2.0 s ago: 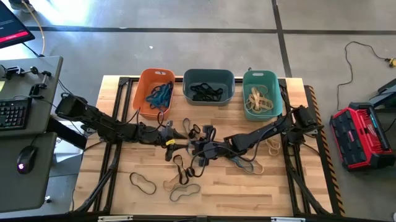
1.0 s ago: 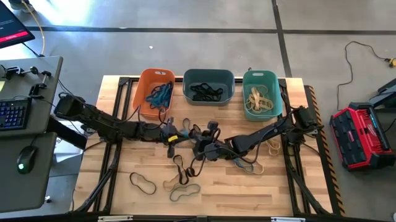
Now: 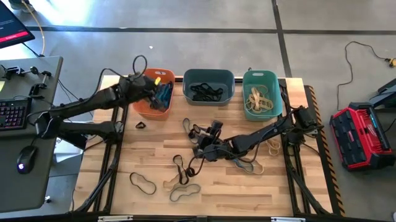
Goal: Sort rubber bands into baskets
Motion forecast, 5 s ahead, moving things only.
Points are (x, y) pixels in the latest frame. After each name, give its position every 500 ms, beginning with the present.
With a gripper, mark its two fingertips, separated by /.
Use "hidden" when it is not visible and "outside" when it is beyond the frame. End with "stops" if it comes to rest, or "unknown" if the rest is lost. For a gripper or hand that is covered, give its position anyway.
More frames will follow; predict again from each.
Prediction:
robot's left gripper: (161, 86)/(161, 86) (160, 85)/(160, 85) (163, 87)/(164, 89) (165, 92)/(167, 97) (152, 122)/(153, 127) (153, 115)/(153, 120) (160, 107)/(162, 111) (161, 107)/(162, 113) (157, 109)/(159, 116) (148, 127)/(150, 134) (141, 127)/(144, 133)

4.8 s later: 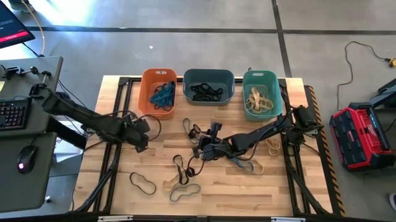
robot's left gripper: (143, 129)/(145, 135) (143, 128)/(146, 134) (142, 125)/(146, 130) (141, 124)/(143, 129) (143, 129)/(143, 130) (150, 142)/(150, 142) (172, 139)/(172, 139) (187, 112)/(187, 112) (198, 95)/(198, 95) (201, 92)/(201, 92) (199, 92)/(199, 97)
robot's right gripper: (199, 139)/(201, 132) (199, 139)/(201, 132) (199, 139)/(201, 132) (199, 139)/(201, 132) (199, 139)/(201, 132) (200, 145)/(202, 139) (205, 152)/(206, 146) (205, 148)/(205, 148) stops

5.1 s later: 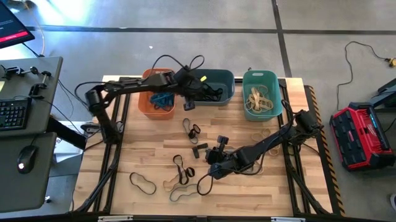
long black rubber band: (143, 183) (143, 183) (143, 183) (143, 183) (143, 183) (143, 183) (143, 183) (145, 184) (160, 167) (175, 141) (190, 116)
robot's left gripper: (198, 93)/(198, 97) (181, 117)/(181, 117) (159, 155)/(159, 155) (147, 176)/(146, 178) (145, 177)/(142, 182) (144, 176)/(143, 180) (145, 177)/(143, 180) (145, 177)/(145, 177) (162, 158)/(162, 158) (181, 132)/(181, 132) (190, 109)/(190, 109)
robot's right gripper: (206, 151)/(206, 151) (197, 147)/(197, 147) (196, 147)/(196, 147) (197, 146)/(197, 146) (197, 146)/(197, 146) (197, 146)/(197, 146) (198, 147)/(198, 147) (199, 149)/(199, 149) (203, 153)/(203, 153) (200, 152)/(200, 152) (211, 150)/(211, 150)

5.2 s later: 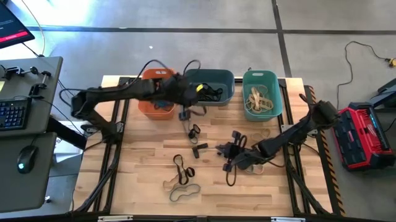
long black rubber band: (196, 107) (205, 92) stops
thin tan rubber band: (257, 138) (257, 138) (257, 138) (257, 138) (257, 138) (257, 138) hidden hidden hidden (235, 134) (238, 110)
robot's left gripper: (196, 102)/(196, 102) (207, 87)/(207, 87) (206, 83)/(206, 83) (208, 82)/(208, 85) (218, 90)/(218, 96) (227, 105)/(226, 110) (229, 119)/(228, 123) (223, 126)/(222, 128) (222, 130)/(222, 130) (212, 126)/(212, 126) (197, 128)/(197, 128)
robot's right gripper: (216, 147)/(216, 147) (217, 146)/(217, 146) (217, 146)/(217, 146) (217, 146)/(217, 146) (221, 145)/(221, 145) (235, 146)/(237, 142) (252, 146)/(255, 142) (256, 146)/(259, 141) (256, 145)/(256, 144) (245, 144)/(245, 143) (239, 110)/(239, 110)

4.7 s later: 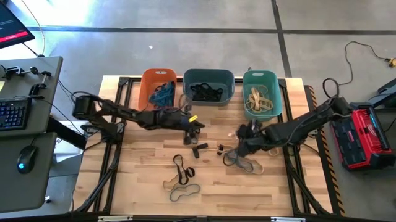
thin tan rubber band: (235, 134) (241, 94) (252, 101) stops
short black rubber band: (202, 146) (202, 146) (202, 146) (202, 146) (202, 146) (202, 146) (202, 146) hidden hidden (192, 133) (195, 96)
robot's left gripper: (206, 126)/(206, 126) (193, 130)/(193, 130) (192, 131)/(192, 131) (192, 131)/(192, 131) (192, 131)/(192, 131) (191, 135)/(191, 135) (188, 141)/(188, 141) stops
robot's right gripper: (238, 136)/(238, 136) (246, 94)/(246, 94) (256, 91)/(256, 91) (257, 94)/(257, 94) (247, 92)/(253, 88) (230, 116)/(233, 112) (209, 152)/(211, 145) (202, 150)/(203, 143) (204, 146)/(204, 142) (202, 122)/(202, 122) (210, 93)/(210, 93)

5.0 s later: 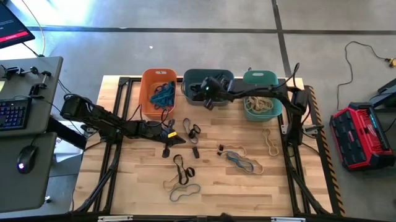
long tan rubber band: (232, 150) (232, 150) (232, 150) (232, 150) (232, 150) (232, 150) (232, 150) (229, 149) (225, 146) (220, 144) (229, 130)
robot's right gripper: (210, 93)/(210, 93) (214, 90)/(214, 90) (215, 93)/(216, 92) (206, 93)/(208, 90) (211, 107)/(211, 107) (224, 140)/(224, 140) (231, 149)/(232, 145) (232, 149)/(233, 146) (228, 144)/(228, 144) (220, 137)/(220, 137) (225, 122)/(225, 122)

